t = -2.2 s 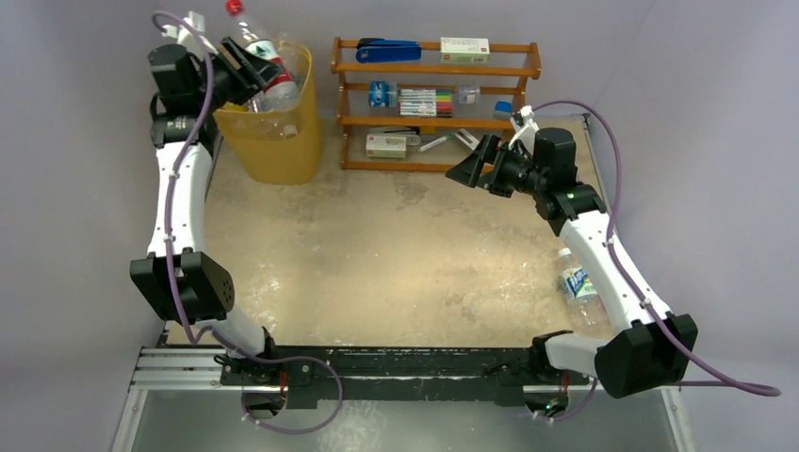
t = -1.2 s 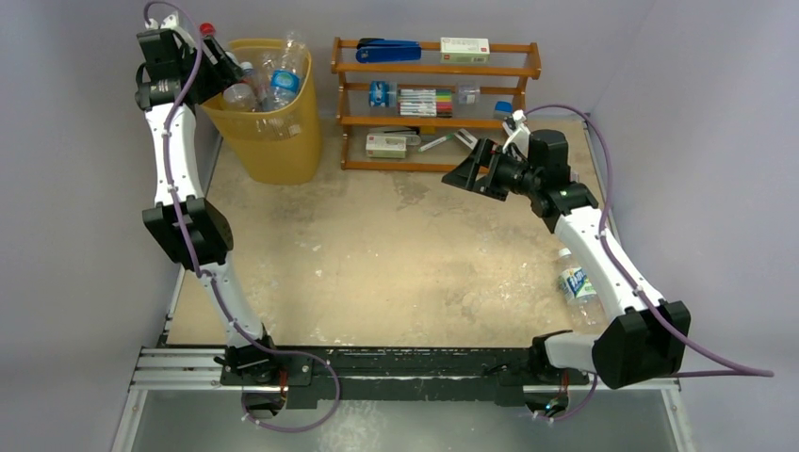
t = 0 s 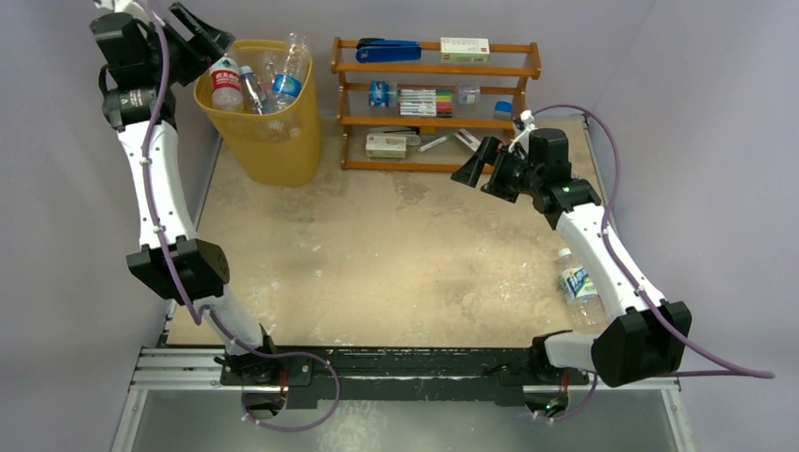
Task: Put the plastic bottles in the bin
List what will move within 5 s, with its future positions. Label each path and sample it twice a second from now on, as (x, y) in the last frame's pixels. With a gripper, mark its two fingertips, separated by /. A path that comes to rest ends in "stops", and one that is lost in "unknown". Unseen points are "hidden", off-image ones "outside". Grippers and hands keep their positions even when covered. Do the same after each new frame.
amber bottle with gold and red label: hidden (544, 182) (544, 182) (545, 183) (545, 183) (546, 184) (549, 195) (529, 194) (486, 176) (462, 168) (449, 170)
robot's left gripper: (208, 56)/(232, 36) (325, 96)/(351, 88) (408, 161)/(434, 162) (403, 173)/(428, 175) (401, 176)/(426, 178) (401, 176)/(426, 178) (406, 181)/(429, 182) (420, 192)/(441, 190) (436, 190)/(453, 188) stops
robot's right gripper: (455, 175)/(482, 186) (535, 176)/(562, 200) (552, 184)/(577, 212) (548, 173)/(565, 203) (547, 161)/(558, 192) (543, 171)/(553, 200) (546, 189)/(555, 205) (524, 185)/(537, 200) (478, 167)/(492, 178) (453, 162)/(466, 172) (440, 166)/(453, 175)

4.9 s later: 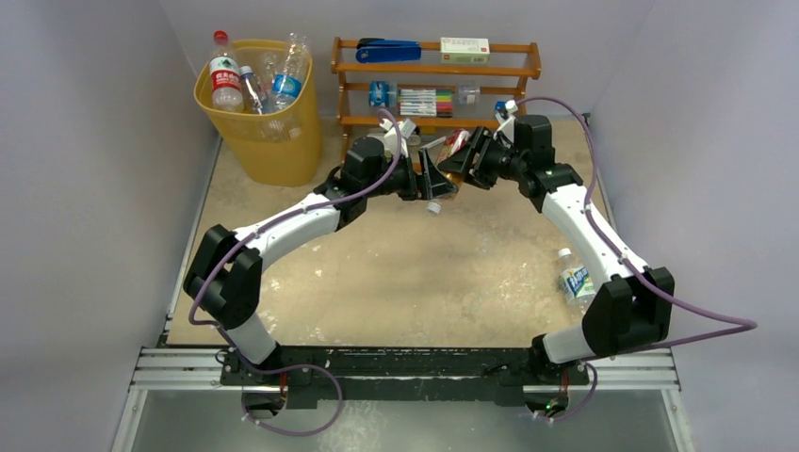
amber bottle with gold and red label: (449, 170) (449, 169) (422, 151) (333, 73) (263, 49) (254, 61) (256, 73) stops
robot's left gripper: (437, 188)/(457, 188) (440, 186)/(455, 186) (413, 173)/(429, 171) (331, 101)/(346, 95) (263, 72)/(276, 59) (245, 83)/(265, 72) (236, 86)/(261, 73) (229, 61)/(256, 46) (280, 70)/(305, 61) (367, 141)/(389, 136) (388, 152)/(406, 146)
robot's right gripper: (441, 166)/(454, 175) (437, 164)/(455, 176) (440, 157)/(464, 173) (451, 151)/(477, 165) (450, 156)/(476, 170) (449, 159)/(474, 172) (447, 158)/(471, 172) (447, 158)/(472, 172) (493, 167)/(522, 189) (534, 212)/(561, 240) (562, 237)/(589, 263)

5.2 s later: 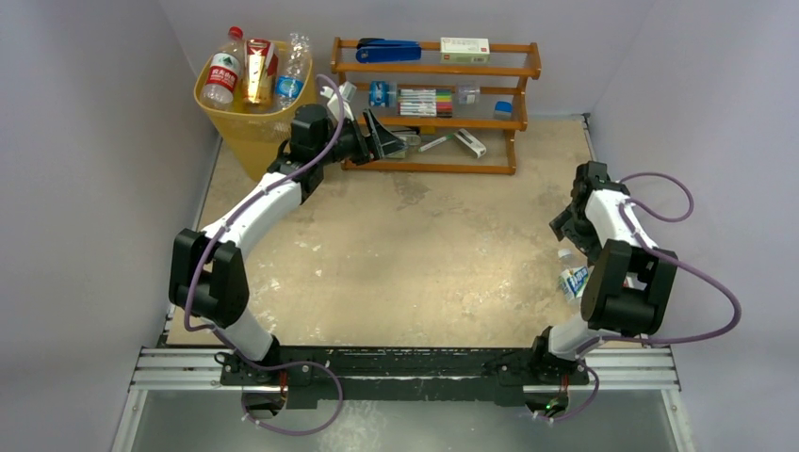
robot's left gripper: (390, 150)/(407, 145) (392, 153)/(409, 148) (394, 155)/(411, 150) (401, 157)/(419, 152) (400, 158)/(418, 153) (402, 159)/(421, 155) (409, 160)/(427, 156) (476, 206)/(493, 217) (524, 235)/(534, 254) (529, 269)/(540, 286) (474, 234)/(491, 247)
robot's right gripper: (564, 240)/(591, 265) (554, 241)/(581, 262) (514, 228)/(541, 245) (541, 215)/(569, 235) (539, 235)/(565, 255) (502, 244)/(528, 260) (517, 185)/(547, 205) (563, 133)/(596, 161) (552, 134)/(586, 159) (551, 163)/(583, 192) (603, 211)/(628, 244)

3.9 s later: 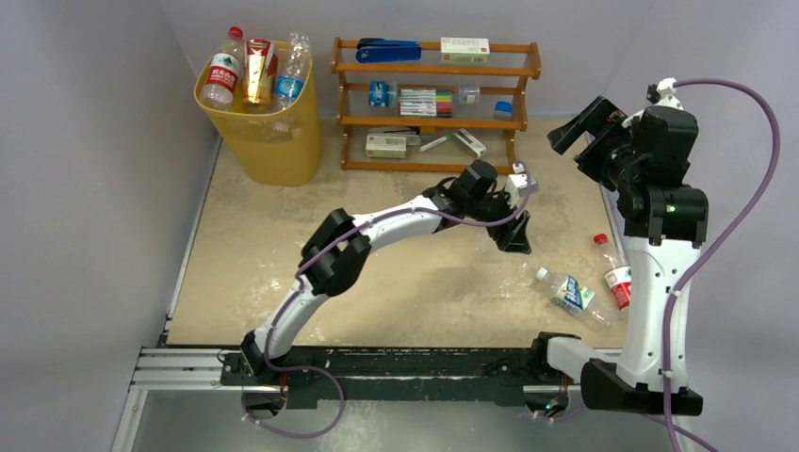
white-capped bottle with blue-green label: (574, 296) (574, 296) (574, 296) (574, 296) (572, 296) (569, 297) (555, 303) (539, 310) stops
red-capped bottle with red and white picture label: (617, 276) (618, 276) (618, 276) (619, 276) (612, 281) (605, 287) (586, 291) (564, 294) stops
robot's left gripper: (521, 232)/(531, 252) (541, 269)/(551, 286) (473, 237)/(489, 249) (475, 239)/(490, 251) (473, 241)/(489, 253) (472, 243)/(487, 254) (476, 247)/(492, 259) (475, 248)/(491, 261) (473, 245)/(490, 258) (505, 241)/(520, 261) (522, 256)/(533, 279)
robot's right gripper: (553, 133)/(588, 158) (549, 157)/(582, 183) (594, 205)/(619, 238) (624, 226)/(646, 256) (630, 242)/(650, 270) (613, 261)/(632, 289) (574, 255)/(593, 284) (523, 246)/(544, 272) (527, 210)/(552, 237) (577, 191)/(599, 223) (590, 217)/(611, 251)

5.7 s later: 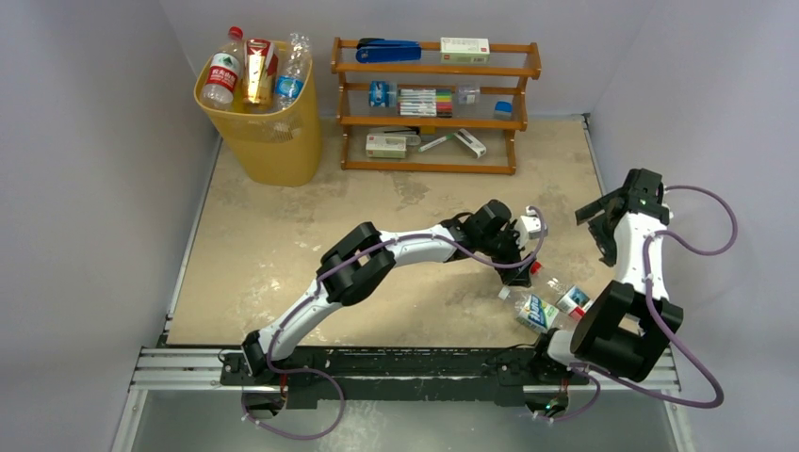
red-capped bottle with red and white picture label: (567, 296) (566, 296) (566, 296) (566, 297) (566, 297) (566, 295) (567, 295) (568, 295) (569, 296) (569, 308) (569, 313)
robot's left gripper: (522, 263)/(531, 286) (529, 258)/(537, 282) (528, 259)/(535, 283) (520, 263)/(528, 286) (514, 260)/(523, 282) (516, 254)/(525, 277) (527, 275)/(531, 300) (534, 268)/(537, 293) (537, 271)/(540, 290) (534, 281)/(535, 288) (515, 273)/(516, 279)
robot's right gripper: (581, 225)/(602, 257) (564, 232)/(584, 262) (527, 225)/(548, 251) (515, 241)/(536, 267) (508, 237)/(530, 262) (513, 226)/(539, 249) (528, 207)/(552, 233) (529, 208)/(551, 234) (530, 209)/(553, 235) (529, 211)/(551, 236) (527, 217)/(549, 242)

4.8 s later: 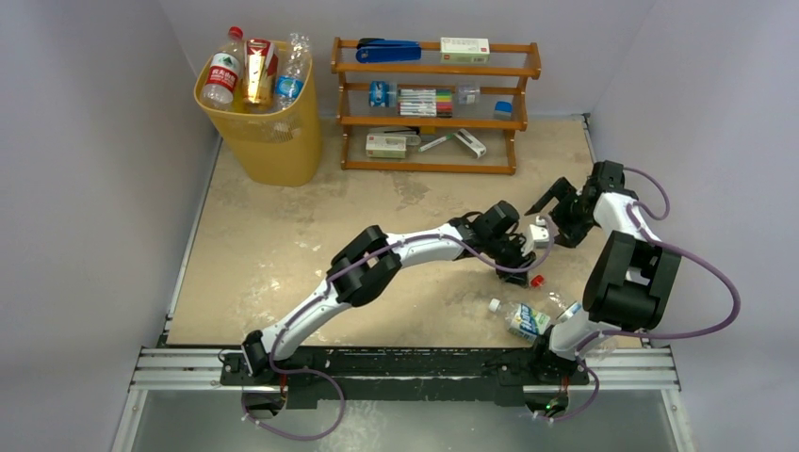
white-capped bottle with blue-green label: (528, 321) (528, 321) (528, 321) (528, 321) (528, 321) (528, 321) (528, 321) (528, 321) (511, 295) (493, 267) (457, 194)
red-capped bottle with red and white picture label: (569, 313) (568, 313) (567, 313) (567, 313) (567, 313) (567, 313) (567, 313) (567, 313) (570, 310) (573, 306) (582, 301)
robot's left gripper: (527, 281)/(527, 286) (495, 252)/(501, 271) (483, 275)/(486, 297) (483, 287)/(484, 310) (491, 294)/(490, 319) (499, 295)/(497, 322) (498, 300)/(496, 324) (500, 305)/(499, 322) (488, 312)/(487, 323) (453, 272)/(455, 283) (424, 215)/(431, 224)

